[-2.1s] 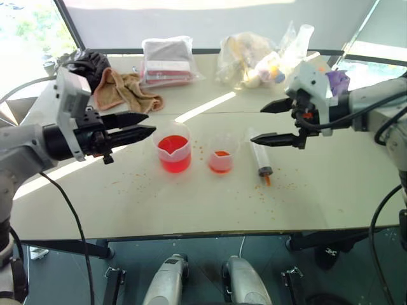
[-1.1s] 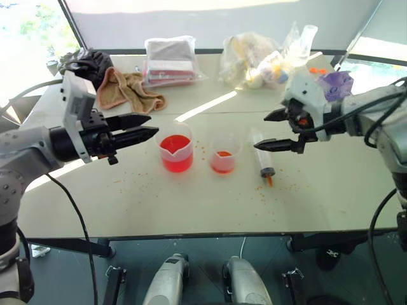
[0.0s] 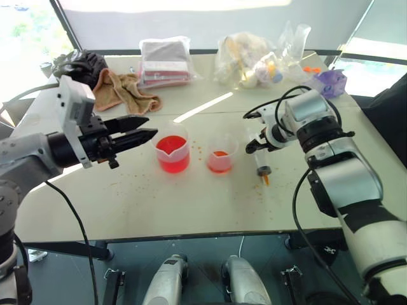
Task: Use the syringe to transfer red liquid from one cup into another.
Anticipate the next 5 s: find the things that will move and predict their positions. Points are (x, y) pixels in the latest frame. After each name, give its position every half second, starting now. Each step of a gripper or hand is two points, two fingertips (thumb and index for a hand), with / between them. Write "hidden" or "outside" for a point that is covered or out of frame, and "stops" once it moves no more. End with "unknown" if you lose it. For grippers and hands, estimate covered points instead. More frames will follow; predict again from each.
clear syringe with orange tip: (261, 156) (272, 105) (195, 46) (160, 93) (158, 125) (158, 126) (160, 125) (160, 125) (161, 126) (164, 126) (165, 123)
left gripper: (158, 130)/(149, 119) (154, 121)/(144, 109) (135, 94)/(125, 84) (132, 85)/(122, 76) (146, 87)/(136, 78) (151, 92)/(141, 82) (131, 81)/(121, 73) (146, 100)/(137, 91) (154, 100)/(148, 92) (160, 95)/(155, 91) (162, 91)/(157, 88)
right gripper: (246, 151)/(251, 144) (260, 98)/(260, 76) (177, 29)/(199, 18) (143, 88)/(163, 75) (142, 123)/(160, 110) (142, 123)/(160, 110) (145, 123)/(163, 110) (146, 123)/(163, 110) (147, 124)/(164, 111) (150, 124)/(167, 111) (151, 123)/(169, 111)

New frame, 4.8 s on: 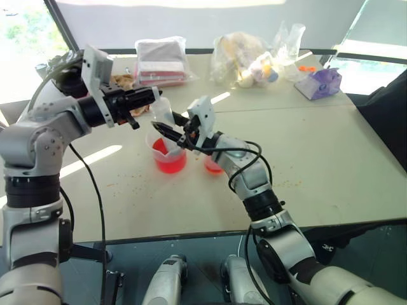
clear syringe with orange tip: (165, 124) (165, 122) (164, 119) (155, 97) (180, 65) (222, 77) (222, 99) (220, 107) stops
left gripper: (162, 93)/(158, 90) (162, 88)/(157, 85) (162, 83)/(156, 79) (140, 105)/(133, 99) (134, 105)/(127, 99) (164, 89)/(156, 82) (203, 84)/(197, 76) (214, 78)/(209, 69) (215, 77)/(209, 68) (216, 77)/(210, 68) (224, 74)/(216, 65)
right gripper: (151, 122)/(169, 110) (151, 123)/(169, 112) (151, 125)/(169, 114) (141, 100)/(161, 89) (163, 66)/(188, 55) (206, 80)/(230, 69) (208, 102)/(229, 93) (205, 107)/(226, 98) stops

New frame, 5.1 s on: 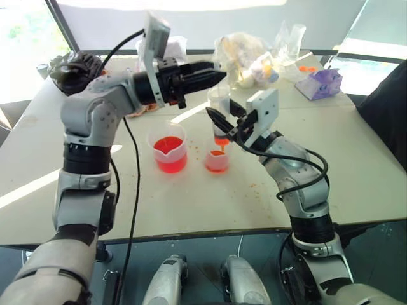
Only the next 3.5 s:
clear syringe with orange tip: (219, 108) (218, 114) (216, 118) (213, 118) (218, 103) (237, 71) (255, 119) (247, 158)
left gripper: (226, 74)/(218, 65) (226, 81)/(220, 77) (225, 88)/(218, 84) (222, 89)/(215, 86) (205, 81)/(198, 77) (171, 72)/(164, 66) (150, 112)/(142, 105) (155, 119)/(147, 112)
right gripper: (206, 107)/(226, 98) (203, 111)/(224, 102) (202, 113)/(223, 104) (199, 112)/(220, 103) (203, 98)/(225, 87) (219, 66)/(245, 56) (241, 115)/(249, 108) (234, 152)/(238, 144)
hand on the left: outside outside outside outside outside (352, 104)/(333, 105) (357, 109)/(338, 110) (357, 112)/(340, 112)

